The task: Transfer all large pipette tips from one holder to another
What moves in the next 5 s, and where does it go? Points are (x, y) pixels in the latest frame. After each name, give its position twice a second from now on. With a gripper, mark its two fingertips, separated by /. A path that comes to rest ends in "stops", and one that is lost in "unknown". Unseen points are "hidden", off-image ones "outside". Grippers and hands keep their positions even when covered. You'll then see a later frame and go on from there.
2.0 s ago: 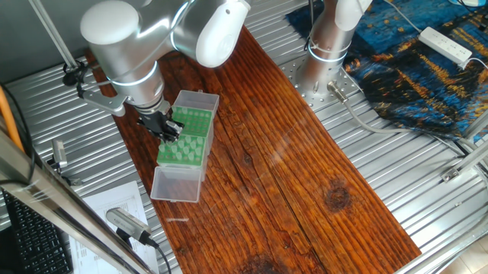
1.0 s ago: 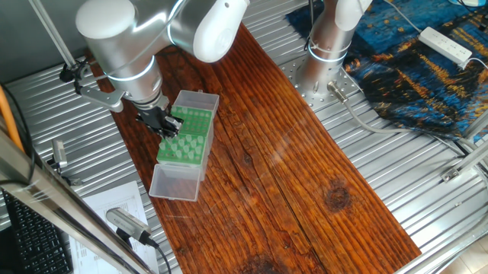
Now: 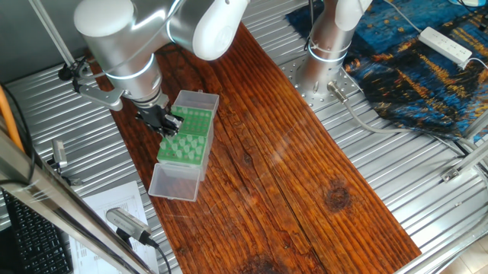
clear large pipette tip: (175, 146) (174, 146) (174, 145) (173, 143) (172, 141) (171, 138) (170, 136) (169, 132) (167, 128) (164, 124) (159, 115)
gripper: (169, 136)/(166, 135) (169, 135)/(166, 134) (168, 135)/(165, 134) (169, 134)/(166, 133) (169, 132)/(166, 131) (169, 128)/(166, 127) (166, 125)/(163, 124) (165, 123)/(162, 122) (162, 118)/(159, 117) (158, 112)/(155, 111) (152, 103)/(149, 103)

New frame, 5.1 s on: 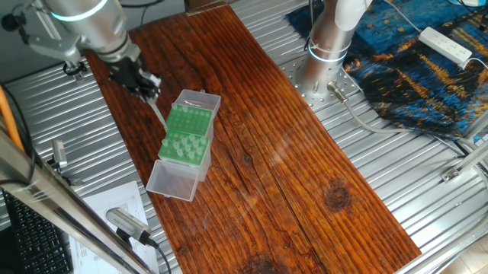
clear large pipette tip: (158, 113) (162, 97) (167, 93) (171, 92) (174, 92) (174, 93) stops
gripper: (152, 101)/(149, 100) (157, 83)/(154, 82) (163, 80)/(160, 79) (167, 80)/(164, 79) (171, 80)/(168, 79) (171, 80)/(168, 79) (167, 81)/(164, 80) (166, 83)/(163, 82) stops

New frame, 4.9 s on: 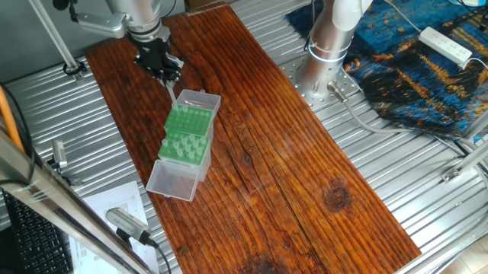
clear large pipette tip: (172, 96) (172, 96) (174, 101) (182, 121) stops
gripper: (170, 84)/(167, 83) (170, 84)/(167, 84) (170, 84)/(167, 84) (172, 85)/(165, 83) (169, 97)/(163, 95) (169, 115)/(162, 113) (162, 122)/(156, 121) (153, 133)/(146, 133) (159, 139)/(152, 139) (164, 137)/(158, 137) (166, 138)/(159, 139)

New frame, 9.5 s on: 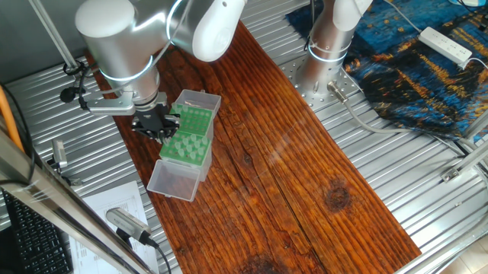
clear large pipette tip: (171, 150) (170, 148) (170, 147) (169, 145) (165, 142) (161, 137) (157, 132) (153, 126) (149, 118) (154, 97) (159, 96)
gripper: (166, 141)/(163, 141) (166, 139)/(163, 139) (165, 137)/(162, 137) (163, 135)/(160, 135) (159, 131)/(156, 131) (154, 126)/(151, 126) (150, 121)/(147, 121) (143, 114)/(140, 114) (141, 102)/(138, 102) (146, 85)/(143, 85) (153, 83)/(149, 83)

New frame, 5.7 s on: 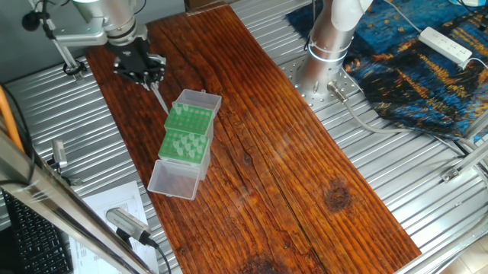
clear large pipette tip: (160, 99) (163, 99) (163, 99) (164, 103) (165, 108) (171, 118) (175, 125) stops
gripper: (154, 87)/(150, 87) (157, 87)/(153, 87) (157, 87)/(154, 87) (157, 88)/(154, 88) (156, 90)/(153, 90) (159, 90)/(151, 91) (158, 98)/(150, 98) (159, 108)/(153, 107) (166, 125)/(160, 122) (170, 139)/(165, 136) (175, 140)/(169, 136)

